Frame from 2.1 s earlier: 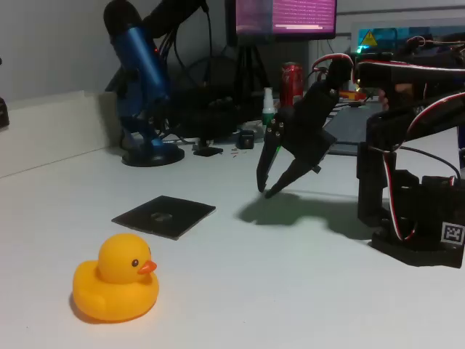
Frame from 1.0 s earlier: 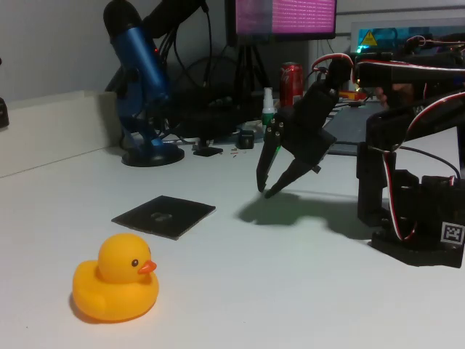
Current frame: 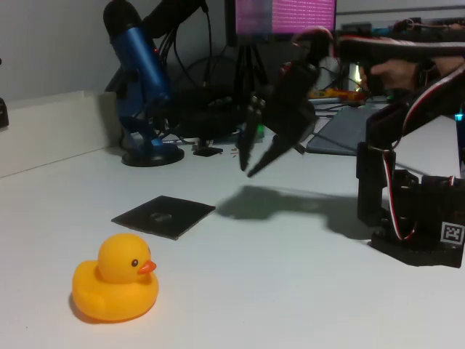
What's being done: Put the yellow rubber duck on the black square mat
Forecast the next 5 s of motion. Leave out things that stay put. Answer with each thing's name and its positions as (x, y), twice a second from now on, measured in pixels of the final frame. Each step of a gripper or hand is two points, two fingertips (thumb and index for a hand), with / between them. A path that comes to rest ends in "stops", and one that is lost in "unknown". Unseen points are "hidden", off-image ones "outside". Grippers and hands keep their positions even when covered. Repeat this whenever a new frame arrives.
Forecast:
hand on the left: (371, 71)/(360, 68) (349, 33)/(340, 25) (339, 12)/(331, 5) (337, 7)/(330, 4) (340, 17)/(333, 10) (363, 26)/(350, 16) (377, 29)/(360, 22) (381, 29)/(363, 25) (380, 29)/(362, 25) (377, 28)/(360, 25) (361, 33)/(349, 31)
hand on the right: outside (445, 25)/(432, 33) (438, 28)/(425, 37) (427, 42)/(416, 53) (420, 82)/(411, 96) (422, 88)/(412, 99) (427, 87)/(414, 98) (429, 87)/(416, 98) (429, 87)/(416, 98) (429, 87)/(416, 98) (421, 89)/(413, 99)
gripper: (244, 174)/(242, 173) (179, 93)/(177, 92) (135, 20)/(134, 17) (134, 8)/(133, 5) (137, 30)/(135, 28) (183, 85)/(181, 84) (216, 102)/(215, 102) (225, 107)/(224, 106) (225, 106)/(224, 106) (223, 114)/(211, 111) (206, 132)/(184, 135)

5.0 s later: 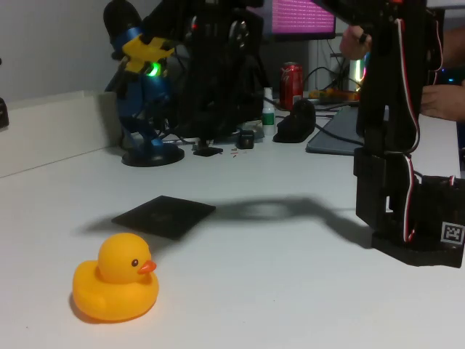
yellow rubber duck: (116, 280) (116, 280) (116, 280) (116, 280) (116, 280) (116, 280) (117, 280) (120, 278) (124, 276) (127, 274) (128, 274)
hand on the left: (361, 33)/(349, 31) (344, 55)/(331, 57) (341, 57)/(331, 60) (345, 61)/(334, 64) (341, 62)/(331, 65) (345, 68)/(334, 71) (349, 75)/(338, 79) stops
hand on the right: (421, 89)/(413, 99) (411, 92)/(411, 103) stops
gripper: (206, 132)/(184, 135) (167, 167)/(140, 176) (151, 191)/(122, 203) (153, 207)/(125, 223) (128, 208)/(94, 219) (131, 226)/(98, 240) (142, 249)/(111, 270) (142, 250)/(111, 270) (142, 250)/(111, 270) (144, 254)/(123, 268) (144, 254)/(124, 268)

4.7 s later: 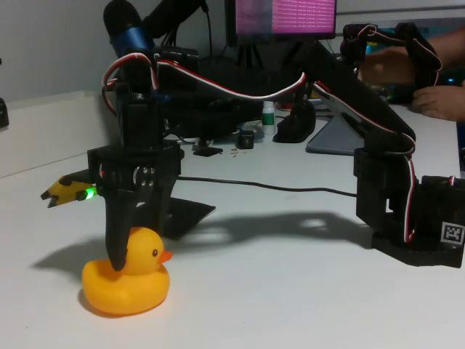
yellow rubber duck: (127, 274) (128, 273) (123, 256) (107, 205) (105, 145) (134, 122) (161, 139) (183, 163) (196, 177) (187, 181) (178, 190)
hand on the left: (349, 75)/(338, 79) (349, 74)/(338, 77) (347, 67)/(336, 70) (341, 50)/(329, 52) (341, 31)/(330, 33) (344, 28)/(334, 30) (349, 35)/(338, 37) (351, 44)/(340, 49) (347, 53)/(334, 60) stops
gripper: (144, 254)/(124, 268) (144, 254)/(124, 267) (144, 253)/(126, 264) (120, 187)/(100, 189) (118, 129)/(98, 125) (156, 116)/(137, 113) (172, 115)/(153, 113) (213, 164)/(195, 169) (216, 166)/(198, 172) (202, 168)/(183, 171) (193, 180)/(174, 185)

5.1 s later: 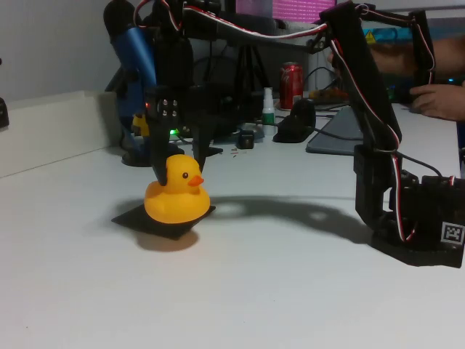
yellow rubber duck: (178, 191) (187, 176) (186, 175) (175, 175) (180, 175) (170, 187) (172, 195) stops
hand on the left: (344, 52)/(331, 57) (344, 53)/(331, 59) (343, 56)/(331, 63) (339, 61)/(327, 67) (338, 63)/(326, 69) (334, 73)/(323, 78) (334, 73)/(322, 78) (333, 71)/(319, 73) (349, 48)/(333, 53) (349, 55)/(337, 45) (357, 68)/(354, 61)
gripper: (193, 180)/(174, 185) (203, 167)/(184, 170) (201, 167)/(182, 169) (190, 170)/(171, 172) (198, 166)/(179, 167) (188, 188)/(170, 189) (188, 188)/(170, 190) (188, 188)/(153, 191) (208, 160)/(171, 163) (213, 138)/(178, 130) (218, 156)/(211, 151)

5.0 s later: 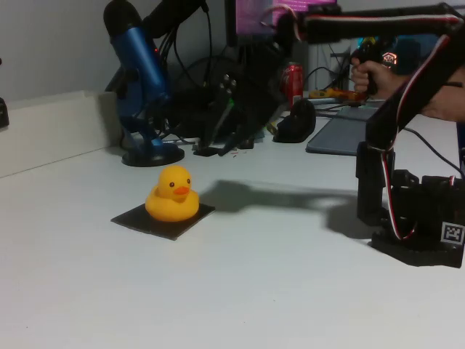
hand on the left: (357, 68)/(354, 61) (368, 77)/(357, 75) (375, 83)/(359, 86) (376, 83)/(361, 88) (385, 94)/(371, 94) outside outside outside outside outside outside
hand on the right: (414, 91)/(414, 103) (423, 94)/(421, 105) (434, 96)/(427, 106) (449, 69)/(440, 41) (445, 53)/(450, 34) outside outside outside outside outside outside
gripper: (218, 156)/(211, 151) (233, 178)/(233, 178) (242, 191)/(242, 191) (242, 191)/(242, 191) (238, 179)/(238, 179) (238, 170)/(238, 170) stops

